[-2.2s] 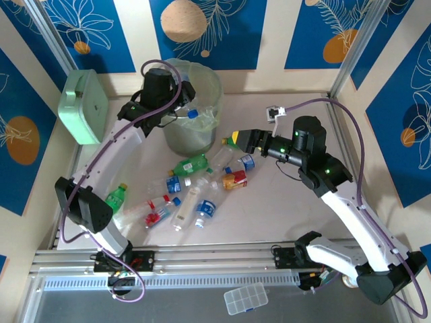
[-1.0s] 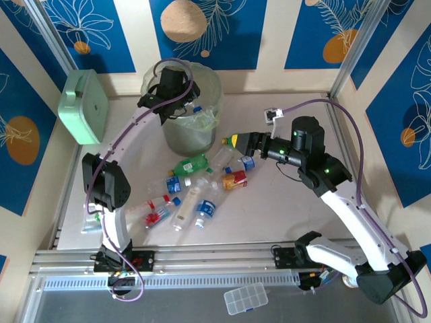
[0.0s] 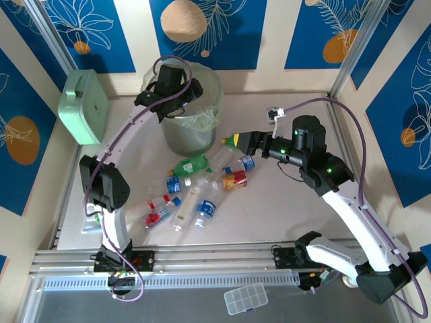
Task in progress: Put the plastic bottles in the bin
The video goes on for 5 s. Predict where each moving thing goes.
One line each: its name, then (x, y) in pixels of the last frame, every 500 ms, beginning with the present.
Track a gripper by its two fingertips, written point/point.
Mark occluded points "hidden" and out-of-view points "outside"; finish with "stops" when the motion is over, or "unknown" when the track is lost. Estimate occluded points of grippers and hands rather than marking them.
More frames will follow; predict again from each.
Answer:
clear bottle with blue cap and blue label: (244, 164) (244, 164) (244, 164) (244, 164) (244, 164) (245, 163) (247, 158) (244, 148) (222, 150) (218, 151) (217, 152)
left gripper: (200, 90)/(177, 93) (192, 113)/(174, 115) (184, 136)/(171, 137) (178, 154)/(168, 155) (177, 156)/(168, 157) (177, 157)/(168, 157) (179, 157)/(171, 158) (189, 160)/(181, 162) (210, 160)/(202, 162) (217, 157)/(210, 159) (220, 154)/(214, 156)
right gripper: (234, 137)/(239, 146) (239, 143)/(248, 155) (245, 149)/(256, 163) (248, 153)/(262, 171) (245, 153)/(258, 174) (246, 152)/(256, 171) (249, 147)/(259, 164) (246, 138)/(254, 153) (222, 139)/(228, 146) (217, 141)/(223, 148) (215, 141)/(224, 150)

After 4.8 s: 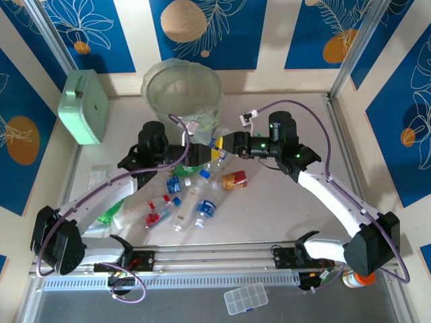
clear bottle with blue cap and blue label: (217, 151) (218, 152) (203, 117) (185, 87) (181, 83) (189, 98) (191, 110) (191, 114) stops
left gripper: (220, 154)/(213, 156) (220, 153)/(215, 156) (207, 120)/(201, 123) (191, 89)/(182, 93) (188, 83)/(175, 86) (195, 87)/(177, 91) (198, 86)/(176, 89) (181, 86)/(161, 89) (130, 146)/(110, 143) (111, 191)/(98, 182) (110, 206)/(105, 189)
right gripper: (215, 141)/(222, 148) (214, 141)/(227, 152) (232, 136)/(241, 145) (243, 136)/(249, 145) (245, 139)/(252, 148) (246, 140)/(253, 148) (247, 140)/(254, 148) (246, 139)/(253, 148) (239, 143)/(246, 151) stops

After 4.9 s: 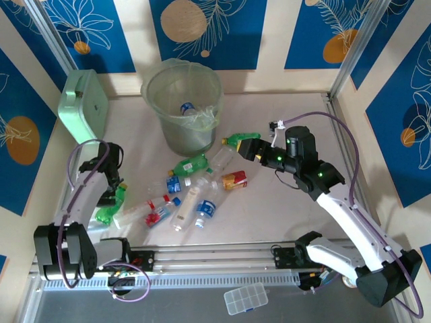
green bottle with yellow cap: (111, 205) (127, 198) (135, 192) (135, 192) (135, 192) (136, 191) (130, 179) (155, 150) (183, 150) (204, 156) (206, 159)
left gripper: (110, 205)/(103, 188) (110, 211)/(111, 189) (110, 207)/(112, 186) (116, 205)/(123, 185) (122, 203)/(134, 184) (128, 200)/(141, 183) (124, 186)/(135, 173) (161, 146)/(156, 149) (193, 147)/(184, 149) (215, 158)/(206, 155) (218, 162)/(206, 154)
right gripper: (237, 145)/(244, 153) (238, 147)/(244, 155) (238, 147)/(244, 155) (238, 147)/(244, 155) (238, 147)/(244, 155) (238, 147)/(244, 155) (238, 147)/(244, 155) (232, 150)/(239, 154) (220, 143)/(230, 141) (208, 137)/(220, 131) (200, 141)/(209, 135)

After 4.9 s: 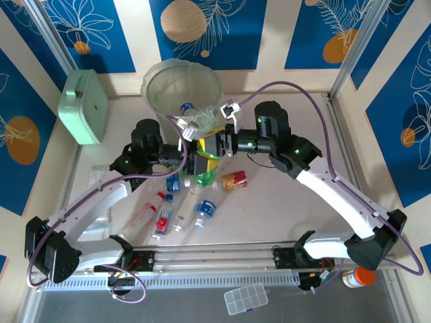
green bottle with yellow cap: (206, 159) (207, 158) (215, 122) (206, 79) (200, 93) (193, 107) (191, 112) stops
left gripper: (218, 161)/(208, 157) (218, 163)/(200, 141) (176, 138)/(149, 125) (162, 142)/(129, 132) (161, 147)/(128, 138) (161, 153)/(128, 144) (162, 166)/(132, 159) (166, 184)/(138, 180) (170, 202)/(144, 201) (172, 210)/(148, 210) (173, 210)/(149, 210)
right gripper: (199, 141)/(209, 135) (203, 140)/(209, 135) (219, 98)/(224, 104) (214, 55)/(220, 66) (202, 66)/(211, 77) (190, 77)/(203, 87) (192, 92)/(206, 101) (204, 110)/(215, 118) (215, 128)/(225, 135) (222, 136)/(231, 142) (226, 137)/(234, 144)

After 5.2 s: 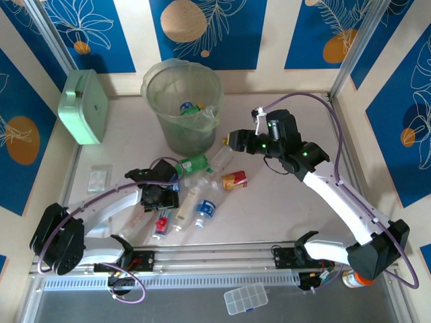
clear bottle with red flower label: (163, 217) (162, 214) (164, 211) (168, 210) (169, 211) (171, 211) (170, 210) (173, 189) (192, 188) (197, 190) (197, 191)
left gripper: (174, 211)/(150, 211) (171, 209)/(153, 208) (172, 207)/(155, 205) (177, 206)/(156, 204) (179, 209)/(156, 207) (181, 212)/(156, 209) (178, 212)/(160, 210) (179, 194)/(166, 192) (193, 193)/(185, 184) (197, 195)/(190, 183) (198, 196)/(190, 183)
right gripper: (228, 138)/(236, 145) (233, 139)/(240, 146) (236, 140)/(243, 147) (236, 141)/(244, 148) (235, 141)/(243, 148) (234, 142)/(243, 149) (235, 141)/(243, 148) (234, 141)/(241, 148) (213, 156)/(223, 148) (203, 161)/(212, 151) (197, 162)/(204, 154)

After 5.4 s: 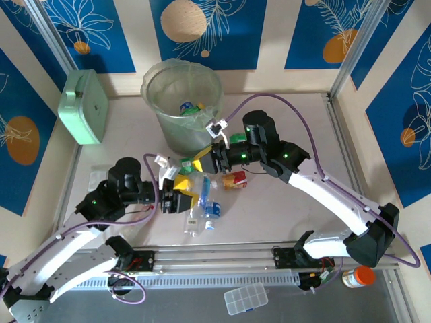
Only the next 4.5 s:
clear bottle with red flower label: (198, 192) (198, 156) (199, 121) (199, 85) (189, 102) (183, 111) (185, 119) stops
left gripper: (199, 196)/(191, 182) (192, 193)/(180, 180) (186, 190)/(170, 178) (179, 187)/(160, 176) (178, 185)/(157, 175) (178, 182)/(155, 174) (162, 179)/(135, 174) (159, 194)/(136, 185) (159, 209)/(137, 201) (164, 207)/(142, 203)
right gripper: (193, 163)/(198, 157) (198, 129)/(204, 128) (204, 95)/(209, 98) (209, 61)/(215, 69) (194, 82)/(206, 91) (191, 80)/(203, 90) (197, 88)/(207, 95) (215, 123)/(224, 129) (237, 116)/(244, 124) (236, 117)/(242, 125)

